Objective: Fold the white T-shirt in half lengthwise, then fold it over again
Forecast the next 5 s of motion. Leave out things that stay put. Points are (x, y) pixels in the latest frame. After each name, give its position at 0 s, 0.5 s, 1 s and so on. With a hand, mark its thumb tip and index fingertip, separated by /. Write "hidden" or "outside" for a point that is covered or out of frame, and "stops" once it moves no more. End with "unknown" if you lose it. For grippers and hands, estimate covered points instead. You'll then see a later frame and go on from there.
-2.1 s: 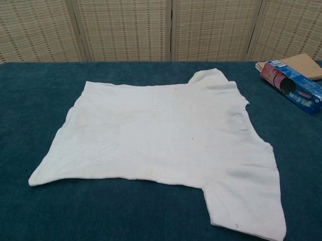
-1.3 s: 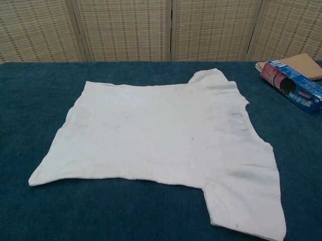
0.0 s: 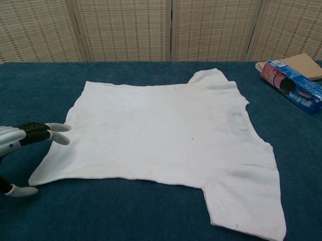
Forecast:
left robot hand: (37, 191)/(68, 143) (44, 187)/(72, 142) (44, 178)/(62, 146) (44, 171)/(53, 157) (45, 171)/(50, 164) (46, 172)/(49, 168) (45, 170)/(48, 166) (34, 152)/(38, 150) (31, 148)/(34, 146) (30, 149)/(34, 146) (31, 151)/(35, 149)
right robot hand: outside outside outside outside outside outside outside outside (310, 154)/(295, 127) (290, 173)/(265, 149) (286, 183)/(260, 160)

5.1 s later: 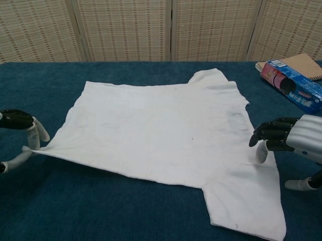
white T-shirt: (175, 142) (175, 142) (175, 142) (175, 142) (175, 142) (174, 138) (173, 144) (174, 159) (175, 172) (172, 183) (171, 181)
left robot hand: (31, 152)/(35, 149) (30, 152)/(33, 150) (29, 154)/(32, 152) (31, 154)/(34, 151) (27, 150)/(31, 147) (10, 139)/(13, 136) (0, 139)/(1, 135) (0, 158)/(0, 153) (0, 177)/(0, 171) outside outside
right robot hand: (286, 185)/(261, 162) (280, 186)/(256, 166) (272, 183)/(249, 162) (267, 177)/(257, 169) (271, 175)/(271, 170) (278, 169)/(284, 163) (290, 167)/(299, 159) (306, 176)/(313, 166) (321, 188)/(321, 176) outside outside

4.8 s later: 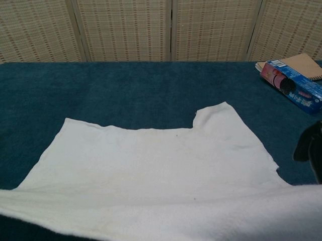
white T-shirt: (172, 186) (170, 174) (166, 169) (166, 164) (164, 159) (161, 155) (160, 153) (161, 156) stops
left robot hand: outside (0, 156)/(0, 151) (24, 140)/(28, 138) (42, 129)/(46, 128) (50, 125)/(53, 123) (53, 121)/(56, 119) (53, 120)/(56, 118) (47, 119)/(63, 89) (21, 109)/(35, 73) (0, 109)/(8, 71) outside
right robot hand: outside (321, 160)/(321, 150) (290, 138)/(301, 132) (276, 130)/(290, 126) (272, 123)/(285, 119) (267, 123)/(279, 119) (265, 122)/(276, 118) (265, 126)/(276, 122) (262, 129)/(269, 124) (251, 136)/(230, 102) (256, 156)/(247, 135)

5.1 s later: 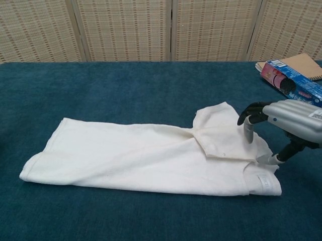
left robot hand: outside outside outside outside outside outside outside outside (19, 130)/(46, 107) (41, 143)/(69, 119) (49, 148)/(74, 127)
right robot hand: (257, 160)/(250, 142) (249, 154)/(247, 143) (243, 133)/(247, 128) (235, 101)/(235, 91) (233, 99)/(222, 69) (261, 119)/(243, 91) (289, 132)/(267, 103) (306, 104)/(284, 72) (321, 90)/(304, 57) (321, 92)/(310, 59) (321, 94)/(314, 61)

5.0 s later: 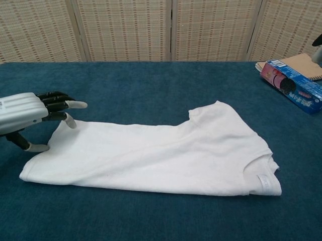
white T-shirt: (160, 155) (160, 155) (160, 155) (160, 155) (160, 155) (157, 154) (152, 151) (149, 152) (164, 149) (181, 151) (186, 153)
left robot hand: (49, 148)/(74, 127) (41, 148)/(69, 125) (51, 149)/(77, 127) (53, 150)/(71, 133) (56, 149)/(65, 140) (52, 142)/(58, 136) (44, 131)/(49, 126) (51, 129)/(56, 124) (98, 107)/(105, 105) (146, 105)/(152, 103) (181, 116)/(186, 112)
right robot hand: (321, 94)/(314, 61) (321, 94)/(314, 61) (321, 95)/(316, 63) (321, 98)/(321, 61) outside outside outside outside outside outside outside

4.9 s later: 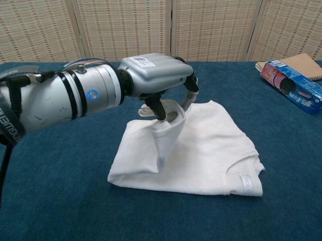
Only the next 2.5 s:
white T-shirt: (186, 153) (190, 154) (196, 154) (198, 155) stops
left robot hand: (177, 115)/(182, 111) (198, 123)/(203, 117) (228, 123)/(234, 117) (232, 134)/(240, 126) (198, 127)/(227, 84) (110, 96)/(126, 50)

